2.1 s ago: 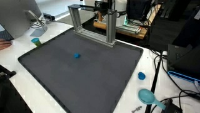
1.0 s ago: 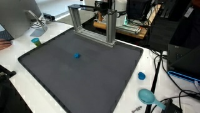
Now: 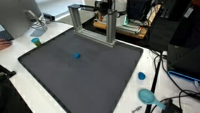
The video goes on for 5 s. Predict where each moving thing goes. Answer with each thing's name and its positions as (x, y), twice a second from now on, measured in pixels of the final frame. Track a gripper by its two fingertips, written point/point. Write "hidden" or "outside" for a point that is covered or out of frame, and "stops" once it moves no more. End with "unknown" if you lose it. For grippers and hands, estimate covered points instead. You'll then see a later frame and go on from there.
gripper: outside outside outside outside outside/(104, 0) (95, 1)/(104, 2) (95, 1)/(105, 2) (94, 1)/(105, 2) (95, 3)/(105, 5) stops

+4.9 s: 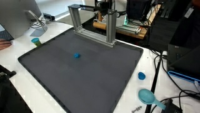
wooden roller: (100, 21) (100, 21) (100, 21) (100, 21) (100, 20) (100, 19) (101, 19) (100, 20) (97, 20) (94, 20) (83, 25)
gripper: (96, 4)/(105, 6) (96, 5)/(104, 6) (97, 5)/(103, 7) (97, 5)/(104, 7) (97, 5)/(103, 7) (97, 3)/(103, 5) (97, 4)/(103, 6) (97, 4)/(102, 5) (96, 3)/(101, 4) (89, 1)/(94, 1) (80, 4)/(84, 5)

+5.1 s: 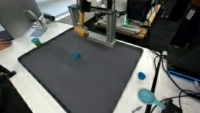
wooden roller: (81, 25) (82, 25) (80, 23) (80, 28) (75, 31) (76, 35) (79, 42) (78, 43) (77, 45) (76, 45) (75, 46)
gripper: (80, 5)/(84, 6) (80, 4)/(85, 5) (77, 0)/(82, 3) (77, 5)/(81, 8) (69, 13)/(73, 14) (70, 17)/(74, 18) (74, 25)/(78, 27) (72, 27)/(76, 29) (70, 29)/(74, 32) (69, 29)/(73, 31) (69, 31)/(73, 33)

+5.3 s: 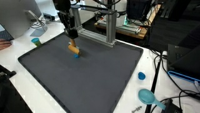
wooden roller: (74, 47) (75, 48) (75, 48) (74, 49) (75, 49) (77, 50) (75, 49) (75, 48) (75, 48) (75, 49) (75, 50)
gripper: (68, 31)/(72, 33) (70, 33)/(73, 35) (69, 33)/(73, 35) (68, 33)/(72, 35) (69, 34)/(73, 36) (71, 35)/(75, 37) (70, 34)/(74, 36) (67, 30)/(71, 33) (69, 32)/(73, 34) (70, 35)/(73, 37) (70, 36)/(74, 38)

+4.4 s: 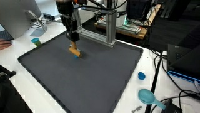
wooden roller: (75, 49) (75, 50) (76, 51) (75, 52) (74, 52) (74, 52) (77, 50) (79, 49) (80, 48) (78, 47) (77, 48)
gripper: (70, 34)/(74, 36) (70, 36)/(74, 38) (71, 36)/(75, 39) (70, 37)/(73, 40) (70, 37)/(73, 40) (70, 37)/(73, 39) (71, 36)/(74, 39) (72, 36)/(76, 38) (75, 35)/(79, 37) (72, 31)/(76, 33) (71, 33)/(74, 36)

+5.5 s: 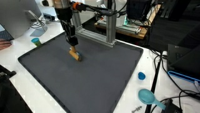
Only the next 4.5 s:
wooden roller: (74, 53) (71, 51) (72, 47) (75, 48) (77, 48) (78, 49) (77, 51) stops
gripper: (69, 38)/(72, 41) (65, 34)/(68, 37) (67, 31)/(70, 34) (71, 29)/(74, 31) (73, 30)/(76, 32) (74, 34)/(77, 36) (74, 36)/(78, 38) (75, 36)/(78, 39) (75, 37)/(78, 39) (73, 37)/(75, 40)

